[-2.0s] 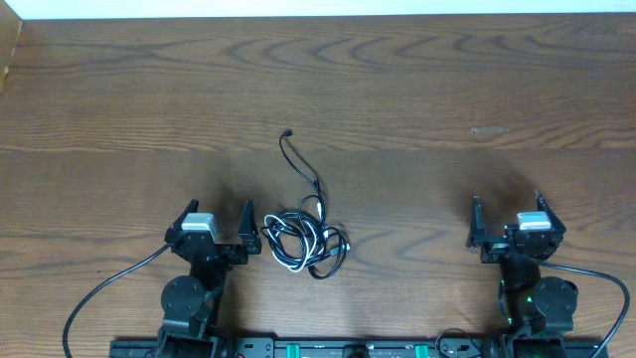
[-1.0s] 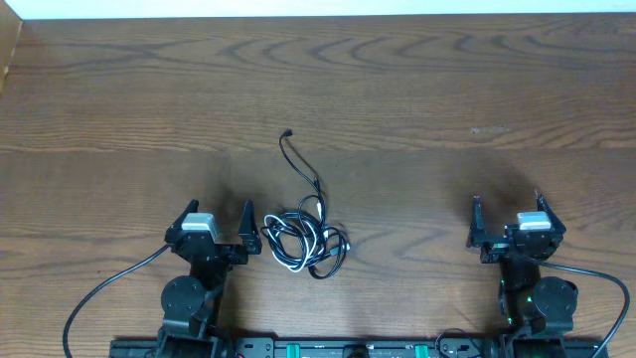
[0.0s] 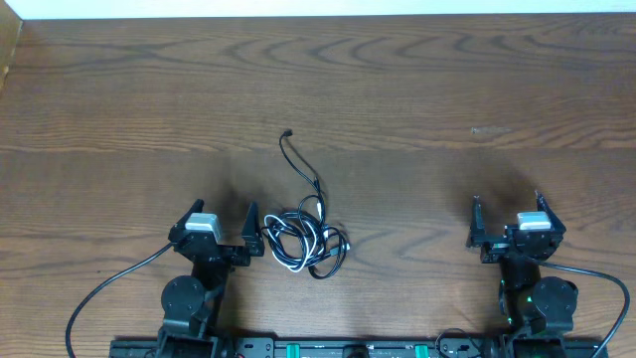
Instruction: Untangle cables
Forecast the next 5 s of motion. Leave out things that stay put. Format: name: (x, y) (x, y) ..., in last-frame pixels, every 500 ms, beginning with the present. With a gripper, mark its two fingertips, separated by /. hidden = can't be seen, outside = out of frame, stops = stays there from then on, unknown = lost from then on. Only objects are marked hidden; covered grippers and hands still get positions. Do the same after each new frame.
robot's left gripper: (203, 200)/(254, 204) (204, 198)/(256, 202) (210, 176)/(262, 182) (221, 157)/(273, 165) (244, 145)/(292, 157) (249, 143)/(296, 156) (249, 143)/(296, 156) (249, 143)/(296, 156) (249, 142)/(296, 156) (251, 145)/(298, 156) (243, 197)/(289, 210)

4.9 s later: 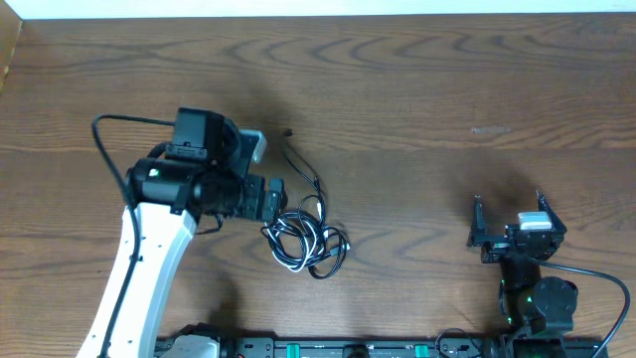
black cable: (307, 227) (307, 227) (307, 227) (312, 224) (325, 217) (338, 210) (346, 200) (342, 188) (338, 176) (334, 162) (328, 152)
white cable: (297, 244) (297, 244) (297, 244) (302, 240) (313, 232) (324, 223) (334, 211) (332, 192) (331, 173) (328, 158) (326, 146)
robot's left gripper: (239, 191)/(286, 201) (256, 202)/(299, 226) (246, 212)/(288, 235) (252, 215)/(292, 235) (261, 225)/(286, 237) (293, 212)/(295, 213) (322, 193)/(324, 194) (331, 147)/(332, 148) (327, 138)/(329, 139) (325, 126)/(327, 127) (308, 111)/(310, 111)
robot's right gripper: (476, 200)/(534, 196) (476, 200)/(534, 196) (476, 200)/(534, 196) (476, 200)/(534, 196) (476, 200)/(534, 196) (476, 200)/(534, 196) (476, 200)/(534, 196) (476, 200)/(534, 196) (476, 201)/(534, 196) (471, 195)/(529, 187) (454, 195)/(507, 175)

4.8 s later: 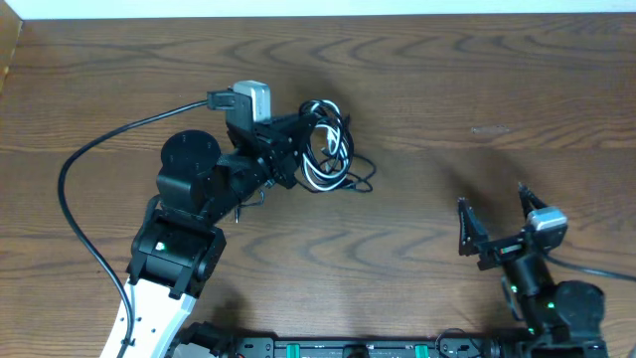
black cable: (331, 152) (323, 152) (324, 150) (324, 149) (330, 151) (345, 154) (343, 155) (338, 156) (332, 157) (330, 167) (329, 160)
white cable: (326, 149) (325, 140) (323, 135) (325, 134) (333, 137) (343, 141) (339, 141) (332, 141) (325, 140) (314, 140) (291, 136)
robot's left gripper: (313, 115)/(315, 116) (306, 109)/(308, 109) (304, 108)/(305, 107) (306, 107)/(307, 106) (314, 107)/(315, 107) (330, 110)/(331, 110) (294, 97)/(295, 97) (289, 98)/(291, 98) (300, 98)/(301, 98) (303, 91)/(304, 91) (253, 86)/(254, 85)
robot's right gripper: (460, 203)/(514, 189) (423, 184)/(457, 145) (415, 153)/(423, 153) (382, 162)/(388, 170) (372, 156)/(381, 165) (371, 163)/(375, 167) (404, 170)/(404, 170) (388, 148)/(396, 146) (346, 193)/(349, 179) (363, 192)/(363, 192) (412, 185)/(412, 185)

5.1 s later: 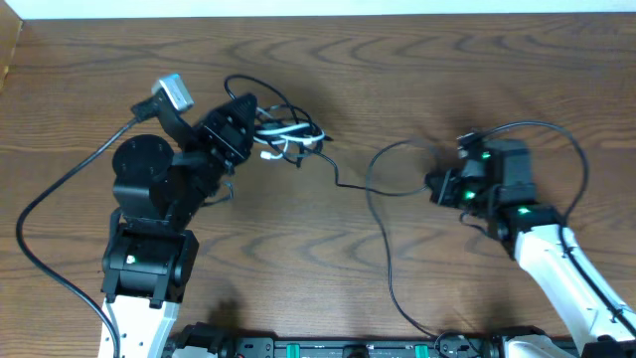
black cable: (329, 157) (338, 144) (309, 165) (293, 162) (305, 168) (325, 199) (331, 206) (339, 212) (347, 206) (365, 183) (390, 147)
white cable: (285, 135) (295, 151) (283, 159) (279, 152) (296, 158) (322, 196) (331, 207) (343, 215) (355, 209) (370, 185) (391, 142)
robot's left gripper: (252, 96)/(254, 95) (268, 129)/(270, 129) (263, 127)/(265, 127) (256, 110)/(258, 110) (274, 111)/(276, 111) (325, 176)/(325, 178) (336, 192)/(336, 194) (354, 201)/(354, 204) (366, 204)/(366, 207) (366, 170)/(366, 227) (333, 138)/(364, 166)
robot's right gripper: (426, 178)/(426, 178) (461, 90)/(461, 90) (416, 172)/(422, 158) (412, 186)/(423, 164) (398, 192)/(410, 165) (386, 186)/(398, 150) (366, 195)/(375, 148) (351, 198)/(360, 158) (346, 189)/(347, 182) (378, 147)/(378, 147) (414, 117)/(414, 117)

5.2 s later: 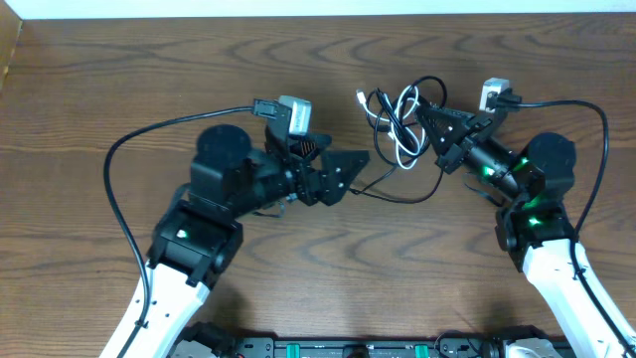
black cable: (399, 133) (392, 122) (379, 122) (371, 124) (362, 128) (352, 133) (342, 137) (339, 141) (351, 147) (362, 153) (372, 157)
white cable: (399, 124) (390, 113) (377, 113) (370, 119) (358, 120) (343, 115) (328, 111) (323, 113) (342, 124) (361, 135) (377, 144)
robot's left gripper: (334, 138)/(369, 157) (338, 140)/(383, 144) (343, 128)/(390, 132) (366, 133)/(376, 135) (366, 139)/(369, 141) (349, 135)/(351, 137) (316, 127)/(318, 128) (308, 126)/(311, 127) (325, 132)/(328, 134) (355, 145)/(357, 147) (365, 150)/(367, 152)
robot's right gripper: (418, 110)/(418, 110) (409, 102)/(409, 102) (395, 111)/(395, 111) (386, 115)/(386, 115) (375, 117)/(396, 111) (380, 119)/(382, 118) (386, 125)/(386, 125) (424, 124)/(424, 124) (416, 127)/(442, 115) (400, 139)/(420, 121) (393, 143)/(406, 131)

